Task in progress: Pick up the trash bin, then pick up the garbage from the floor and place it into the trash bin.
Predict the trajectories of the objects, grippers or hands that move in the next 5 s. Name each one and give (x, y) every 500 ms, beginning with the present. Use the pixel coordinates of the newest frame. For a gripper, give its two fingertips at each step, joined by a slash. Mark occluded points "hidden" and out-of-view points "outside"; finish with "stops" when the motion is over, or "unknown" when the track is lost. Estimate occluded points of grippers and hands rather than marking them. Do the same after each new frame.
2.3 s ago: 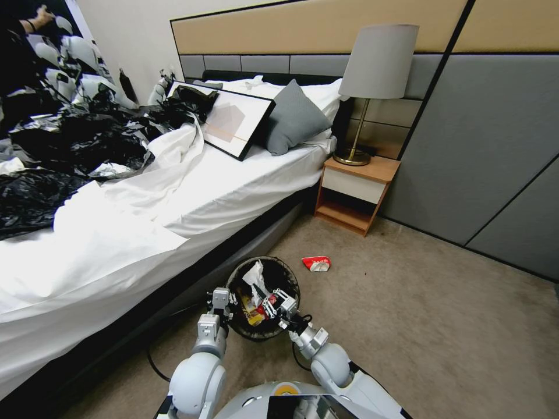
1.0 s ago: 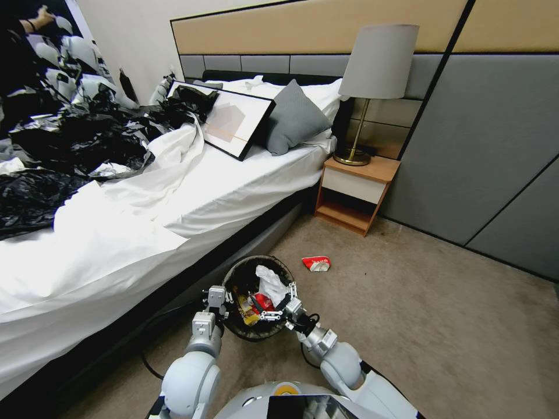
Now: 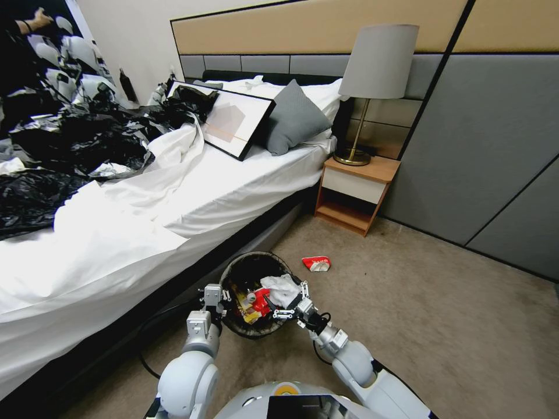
black trash bin: (257, 295) (255, 295) (256, 297) (262, 302) (268, 306) (269, 305) (266, 301) (262, 296) (259, 294) (257, 299) (256, 302)
crumpled white tissue: (280, 289) (283, 289) (287, 285) (282, 283) (274, 285) (267, 298) (264, 311) (264, 305) (264, 301) (262, 306) (262, 309)
robot's left gripper: (225, 281)/(225, 281) (223, 282)/(223, 282) (225, 284)/(225, 284) (232, 289)/(232, 289) (237, 290)/(238, 290) (238, 289)/(238, 289) (233, 284)/(233, 284) (229, 281)/(229, 281) (227, 282)/(227, 282) (227, 288)/(227, 288) (226, 290)/(226, 290)
robot's right gripper: (286, 275)/(264, 297) (290, 275)/(268, 298) (293, 268)/(270, 290) (291, 262)/(267, 284) (274, 273)/(252, 300) (262, 290)/(242, 320) (264, 304)/(246, 335) (274, 312)/(256, 344) (277, 305)/(258, 336) (286, 279)/(260, 305) (336, 266)/(304, 275)

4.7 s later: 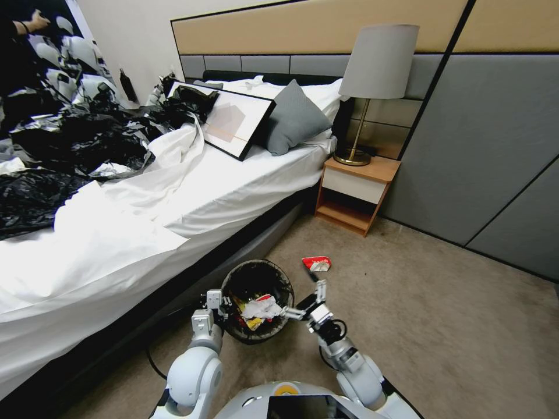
robot's right gripper: (304, 266)/(275, 287) (351, 267)/(317, 272) (367, 274)/(334, 275) (368, 272)/(335, 273) (366, 271)/(333, 272) (363, 267)/(330, 269) (360, 247)/(330, 252) (344, 242)/(318, 246) (331, 256)/(310, 257) (328, 264)/(309, 264) (327, 270)/(309, 269)

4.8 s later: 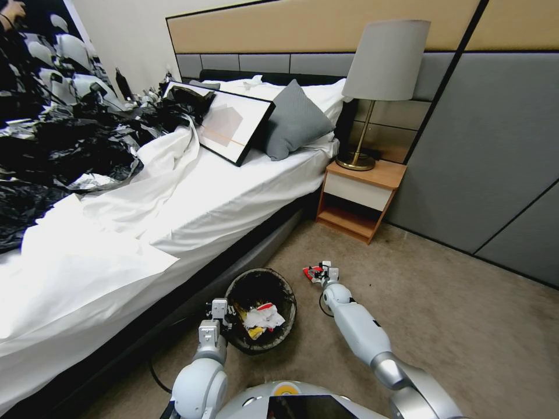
robot's right gripper: (328, 269)/(309, 268) (328, 274)/(310, 272) (329, 284)/(310, 282) (322, 277)/(304, 275) (325, 279)/(307, 276) (323, 278)/(311, 276) (317, 274)/(316, 274) (319, 273)/(319, 273) (318, 272)/(318, 272) (320, 270)/(311, 272) (326, 270)/(313, 273)

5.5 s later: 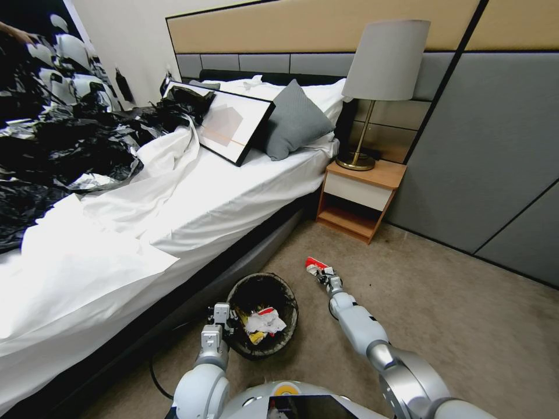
crushed red and white paper cup: (318, 267) (318, 267) (317, 267) (317, 264) (313, 247) (301, 233) (266, 268) (259, 286) (260, 292) (259, 296) (261, 301)
robot's right gripper: (329, 269)/(316, 271) (325, 271)/(317, 273) (320, 273)/(319, 273) (320, 271)/(319, 271) (317, 252)/(316, 252) (299, 247)/(299, 247) (270, 282)/(269, 282) (265, 294)/(264, 295) (266, 304)/(265, 304) (268, 304)/(261, 310) (278, 303)/(259, 323)

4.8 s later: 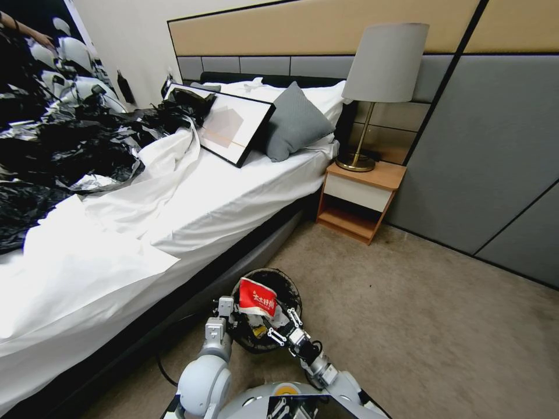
black trash bin: (266, 311) (266, 310) (264, 310) (262, 312) (263, 318) (264, 329) stops
crumpled white tissue: (267, 318) (269, 317) (267, 316) (263, 319) (264, 325) (266, 336) stops
crushed red and white paper cup: (258, 299) (263, 299) (262, 295) (261, 296) (263, 301) (266, 310) stops
robot's right gripper: (274, 303)/(259, 318) (281, 304)/(257, 328) (283, 301)/(259, 326) (327, 243)/(293, 259) (363, 245)/(325, 251) (375, 254)/(337, 257) (375, 253)/(338, 256) (370, 256)/(333, 259) (361, 260)/(324, 265) (360, 262)/(322, 270) (357, 262)/(320, 270)

